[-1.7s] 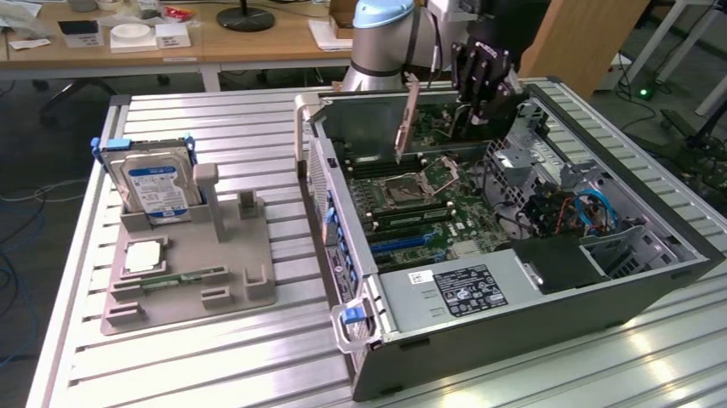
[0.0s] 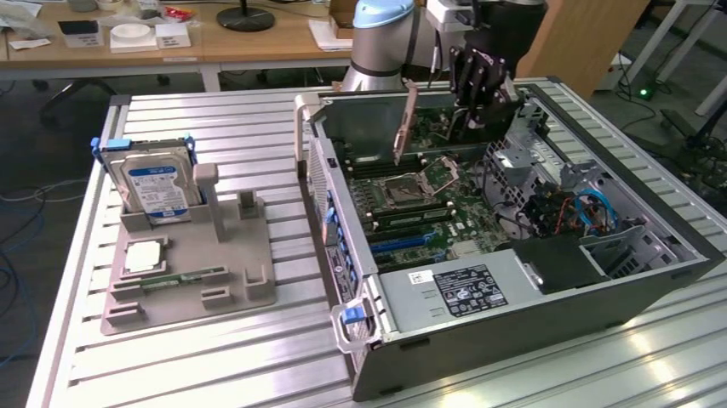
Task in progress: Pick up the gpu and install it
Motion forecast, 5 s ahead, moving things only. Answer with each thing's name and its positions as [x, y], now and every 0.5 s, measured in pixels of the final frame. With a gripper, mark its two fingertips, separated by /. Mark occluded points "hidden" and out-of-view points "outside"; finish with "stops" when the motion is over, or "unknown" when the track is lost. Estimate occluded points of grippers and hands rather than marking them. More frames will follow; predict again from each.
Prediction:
graphics card with metal bracket: [452, 126] [451, 127] [451, 130] [450, 133] [445, 138] [442, 142] [438, 145] [434, 150] [430, 154] [429, 159] [428, 162]
gripper: [458, 130]/[464, 138] [458, 131]/[464, 139] [459, 133]/[465, 141] [459, 136]/[464, 145] [450, 142]/[455, 150] [448, 146]/[453, 154] [443, 150]/[449, 158] [439, 155]/[445, 163] [435, 158]/[441, 167] [433, 161]/[439, 170] [433, 165]/[438, 174]

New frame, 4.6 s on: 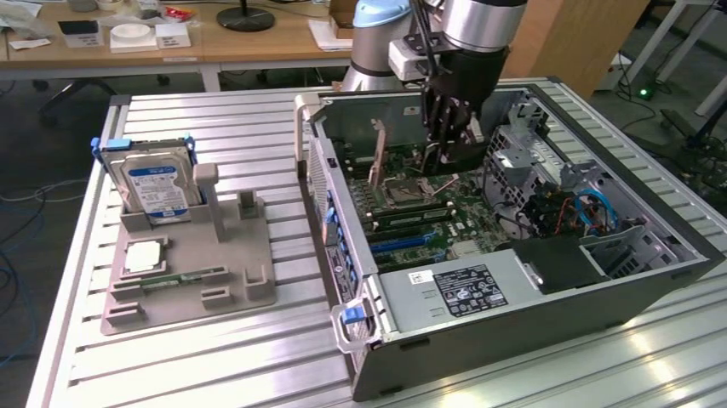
graphics card with metal bracket: [428, 160] [428, 163] [427, 166] [423, 170] [421, 173] [421, 175] [421, 176] [421, 177] [421, 179] [416, 182] [413, 184]
gripper: [433, 162]/[438, 171] [433, 166]/[439, 175] [432, 169]/[437, 178] [426, 173]/[431, 182] [427, 177]/[432, 186] [427, 180]/[433, 189] [427, 180]/[433, 189] [427, 180]/[433, 189] [426, 182]/[432, 191] [419, 186]/[425, 195] [418, 188]/[423, 197]

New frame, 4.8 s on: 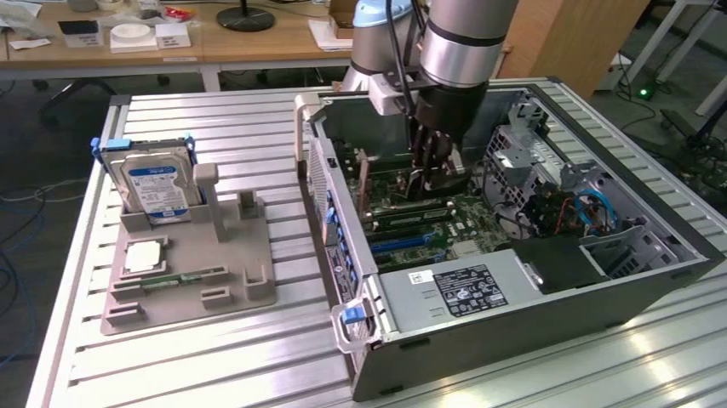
graphics card with metal bracket: [413, 184] [413, 186] [413, 188] [413, 190] [413, 192] [413, 194] [411, 197] [410, 200] [409, 203] stops
gripper: [418, 187]/[423, 196] [419, 190]/[424, 199] [419, 193]/[424, 202] [419, 195]/[424, 204] [419, 197]/[424, 207] [418, 201]/[423, 210] [416, 203]/[421, 213] [415, 206]/[419, 216] [415, 209]/[419, 219] stops

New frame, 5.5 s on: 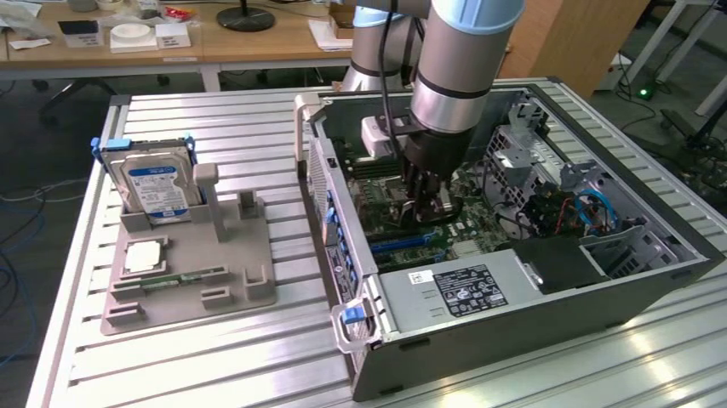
graphics card with metal bracket: [407, 211] [406, 213] [404, 214] [403, 216] [401, 218] [400, 219] stops
gripper: [411, 217]/[415, 226] [411, 219]/[415, 228] [408, 220]/[412, 229] [408, 222]/[412, 231] [406, 224]/[410, 233] [404, 225]/[408, 234] stops

